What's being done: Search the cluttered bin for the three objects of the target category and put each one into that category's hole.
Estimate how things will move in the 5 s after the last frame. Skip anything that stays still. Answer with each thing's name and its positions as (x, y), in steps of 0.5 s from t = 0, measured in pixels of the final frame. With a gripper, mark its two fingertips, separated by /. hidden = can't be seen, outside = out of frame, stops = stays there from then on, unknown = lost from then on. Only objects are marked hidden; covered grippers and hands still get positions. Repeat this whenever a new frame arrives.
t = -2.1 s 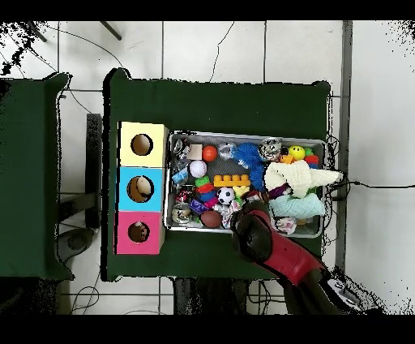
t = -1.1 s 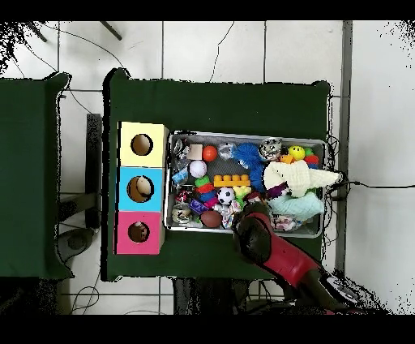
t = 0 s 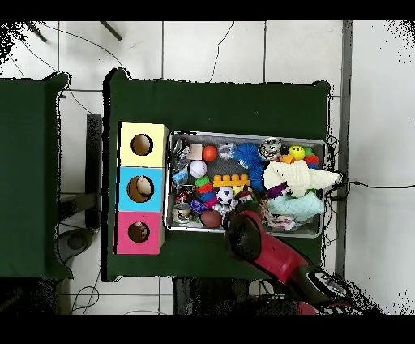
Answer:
small yellow-headed doll keychain: (243, 192) (241, 191) (241, 191) (241, 191) (241, 191) (242, 187) (242, 182) (241, 180) stops
long orange toy brick: (231, 181) (231, 181) (231, 181) (231, 181) (231, 181) (232, 177) (233, 173) stops
gripper: (249, 190)/(254, 200) (242, 189)/(247, 199) (243, 190)/(248, 201) (246, 194)/(250, 204) (245, 193)/(249, 203) (246, 189)/(250, 199) (248, 183)/(253, 193) (250, 177)/(254, 187) stops

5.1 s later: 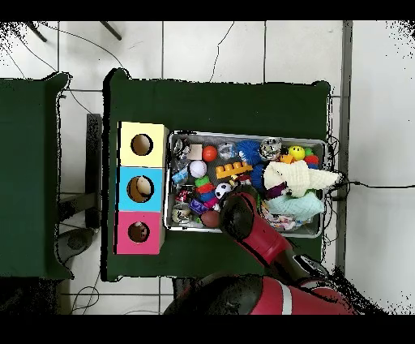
small yellow-headed doll keychain: (240, 179) (240, 179) (237, 177) (230, 176) (227, 176) (225, 176) (223, 176) stops
long orange toy brick: (233, 169) (233, 169) (231, 168) (226, 166) (222, 166) stops
gripper: (250, 176)/(253, 187) (250, 176)/(253, 187) (246, 174)/(249, 184) (239, 171)/(242, 182) (239, 172)/(241, 182) (232, 172)/(235, 183) (230, 173)/(233, 184) (231, 171)/(234, 182) (233, 169)/(236, 180) (226, 169)/(230, 180) (220, 168)/(223, 179)

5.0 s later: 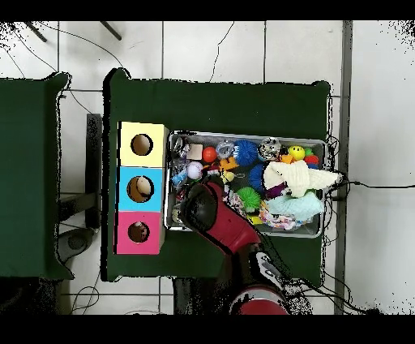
small yellow-headed doll keychain: (221, 175) (222, 176) (222, 176) (222, 176) (222, 176) (222, 176) (221, 176) (221, 175) (222, 171) (223, 167) (223, 168)
gripper: (220, 168)/(223, 179) (226, 173)/(228, 184) (234, 175)/(236, 186) (234, 175)/(236, 186) (228, 174)/(231, 185) (224, 173)/(226, 184) (224, 172)/(227, 183) (225, 171)/(228, 182) (227, 165)/(229, 176) (228, 166)/(228, 166) (227, 168)/(227, 168)

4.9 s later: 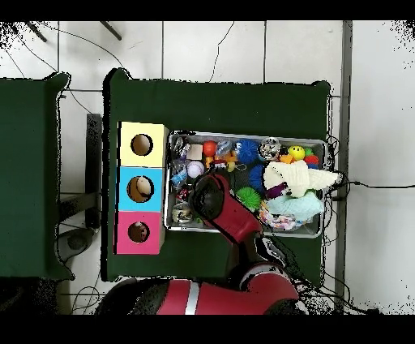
small yellow-headed doll keychain: (223, 167) (219, 175) (219, 174) (210, 176) (188, 185) (165, 202) (153, 220) (147, 229) (143, 230) (139, 230) (137, 230)
gripper: (228, 167)/(228, 167) (223, 179)/(223, 179) (222, 180)/(222, 180) (219, 177)/(219, 177) (190, 188)/(190, 188) (166, 203)/(166, 203) (158, 222)/(158, 222) (154, 233)/(154, 233) (147, 232)/(147, 232) (144, 233)/(144, 233) (141, 225)/(144, 235)

